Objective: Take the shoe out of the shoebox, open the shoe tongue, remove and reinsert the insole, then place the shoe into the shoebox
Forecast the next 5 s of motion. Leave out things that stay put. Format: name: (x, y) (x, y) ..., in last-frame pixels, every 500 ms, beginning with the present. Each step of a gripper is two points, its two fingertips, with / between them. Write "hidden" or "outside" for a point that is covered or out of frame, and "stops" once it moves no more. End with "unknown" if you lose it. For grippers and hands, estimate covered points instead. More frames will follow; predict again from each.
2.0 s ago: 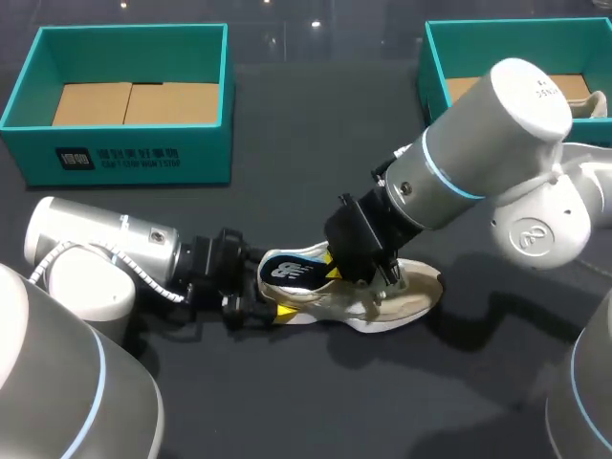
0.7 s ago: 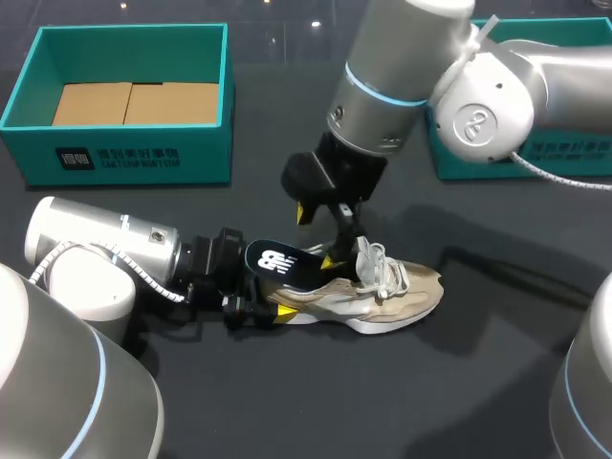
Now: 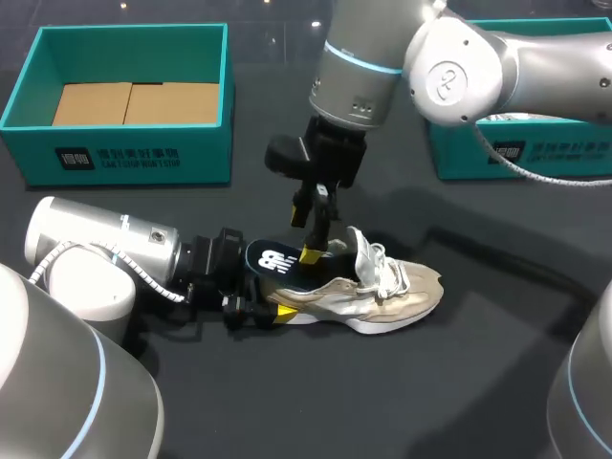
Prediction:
black and blue insole: (328, 278) (328, 278) (328, 278) (328, 278) (326, 277) (319, 271) (311, 264) (297, 236) (292, 218) (296, 199) (312, 170)
robot's right gripper: (305, 264)/(296, 232) (302, 259)/(296, 242) (294, 258)/(289, 252) (295, 267)/(288, 263) (299, 274)/(292, 272) (295, 275)/(294, 275) (278, 261)/(277, 260) (264, 238)/(263, 238) (273, 225)/(271, 224) (274, 175)/(272, 175) (280, 169)/(278, 168)

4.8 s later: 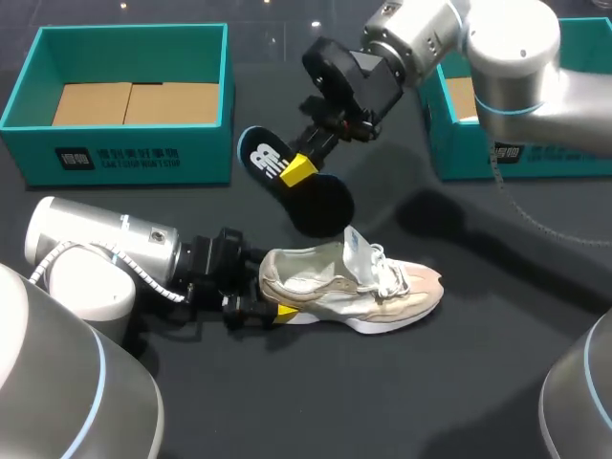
black and blue insole: (300, 186) (329, 146) (361, 150) (391, 155) (413, 162) (431, 173) (449, 182) (460, 188) stops
robot's left gripper: (296, 273)/(296, 312) (296, 273)/(296, 312) (296, 273)/(296, 312) (296, 273)/(296, 312) (296, 273)/(296, 312) (296, 273)/(296, 312) (296, 273)/(296, 312) (296, 273)/(296, 312) (291, 272)/(291, 313) (271, 267)/(268, 311) (268, 263)/(266, 308)
robot's right gripper: (282, 184)/(280, 183) (303, 131)/(301, 130) (320, 137)/(318, 136) (368, 139)/(366, 138) (395, 133)/(394, 132) (417, 140)/(416, 139) (437, 153)/(436, 152) (443, 155)/(442, 154) stops

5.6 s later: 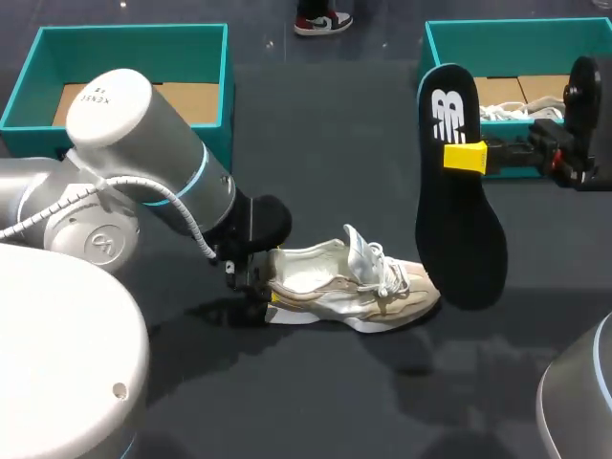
beige and white sneaker: (348, 289) (348, 289) (348, 289) (348, 289) (348, 289) (348, 288) (348, 288) (348, 283) (337, 280) (318, 276) (298, 272)
robot's left gripper: (273, 252)/(274, 298) (276, 248)/(277, 294) (280, 249)/(280, 295) (302, 226)/(303, 271) (317, 224)/(319, 267) (322, 243)/(324, 276) (326, 258)/(326, 266) (330, 255)/(330, 257) (322, 244)/(321, 246) (320, 233)/(318, 234) (316, 235)/(314, 235)

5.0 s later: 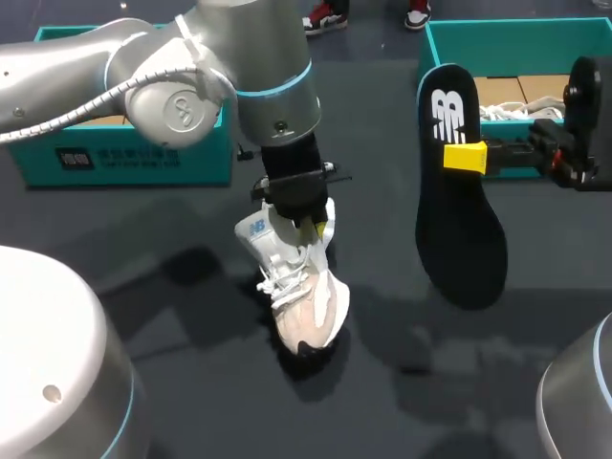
beige and white sneaker: (298, 272) (301, 283) (313, 290) (324, 292) stops
black and blue insole: (460, 191) (460, 191) (460, 191) (460, 191) (460, 191) (460, 191) (460, 191) (462, 187) (466, 173) (462, 150) (456, 147)
robot's left gripper: (316, 235)/(314, 235) (324, 249)/(321, 250) (330, 257)/(327, 257) (345, 266)/(343, 266) (370, 252)/(337, 256) (372, 188)/(322, 205) (359, 170)/(315, 195) (356, 150)/(322, 181) (352, 135)/(329, 172) (339, 129)/(324, 171) (344, 121)/(335, 163)
robot's right gripper: (442, 157)/(442, 155) (442, 157)/(442, 155) (442, 157)/(442, 155) (442, 157)/(442, 155) (442, 157)/(442, 155) (442, 157)/(442, 155) (442, 157)/(442, 155) (442, 157)/(442, 155) (457, 129)/(456, 129) (451, 105)/(451, 105) (441, 99)/(440, 100)

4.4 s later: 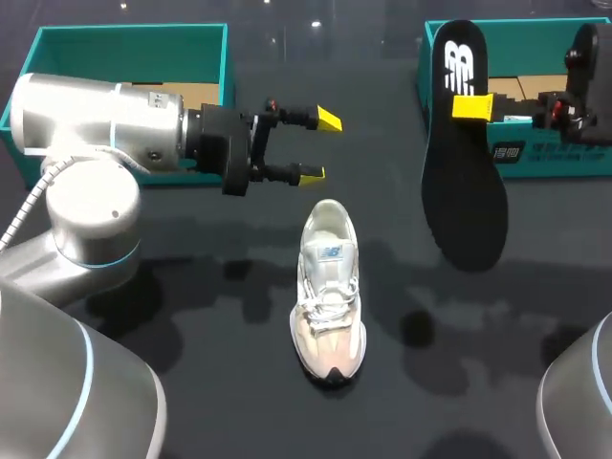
black and blue insole: (463, 150) (458, 148) (443, 146) (419, 144) (413, 140) (406, 137) (397, 137) (396, 137) (396, 136) (395, 134) (386, 130)
robot's left gripper: (339, 130)/(324, 172) (346, 121)/(336, 163) (344, 118)/(335, 160) (346, 113)/(336, 155) (376, 114)/(366, 155) (383, 103)/(374, 146) (383, 101)/(377, 133) (392, 107)/(388, 126) (394, 115)/(391, 130) (394, 124)/(394, 127) (384, 123)/(383, 125)
robot's right gripper: (451, 107)/(451, 107) (444, 102)/(444, 103) (428, 103)/(428, 105) (404, 99)/(404, 101) (395, 97)/(395, 99) (387, 99)/(387, 102) (379, 98)/(379, 101) (379, 98)/(379, 101) (379, 98)/(379, 101) (379, 99)/(379, 101) (385, 92)/(385, 111)

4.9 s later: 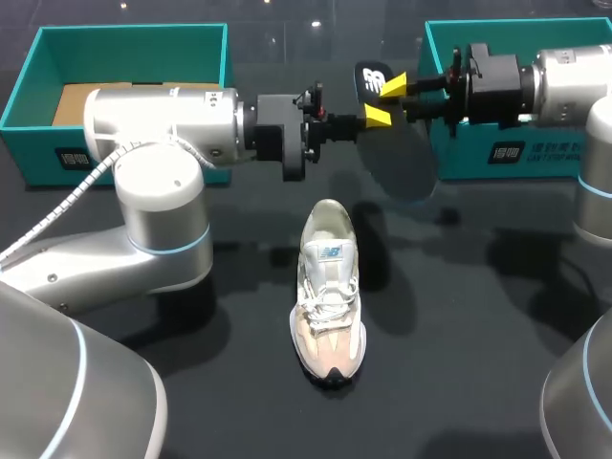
black and blue insole: (393, 130) (358, 128) (342, 112) (335, 98) (326, 93) (323, 97) (321, 109) (326, 134) (333, 147) (338, 151) (338, 151)
robot's left gripper: (389, 123)/(388, 126) (354, 120)/(353, 123) (337, 118)/(337, 121) (329, 112)/(329, 116) (324, 108)/(323, 111) (322, 112)/(322, 113) (325, 114)/(325, 114) (329, 126)/(330, 124) (340, 139)/(341, 137) stops
robot's right gripper: (380, 93)/(381, 106) (403, 89)/(404, 133) (403, 88)/(404, 133) (403, 88)/(404, 133) (403, 88)/(404, 133) (403, 88)/(404, 133) (403, 88)/(404, 133) (403, 88)/(404, 133) (403, 89)/(404, 133) (392, 81)/(407, 121) (363, 50)/(399, 90)

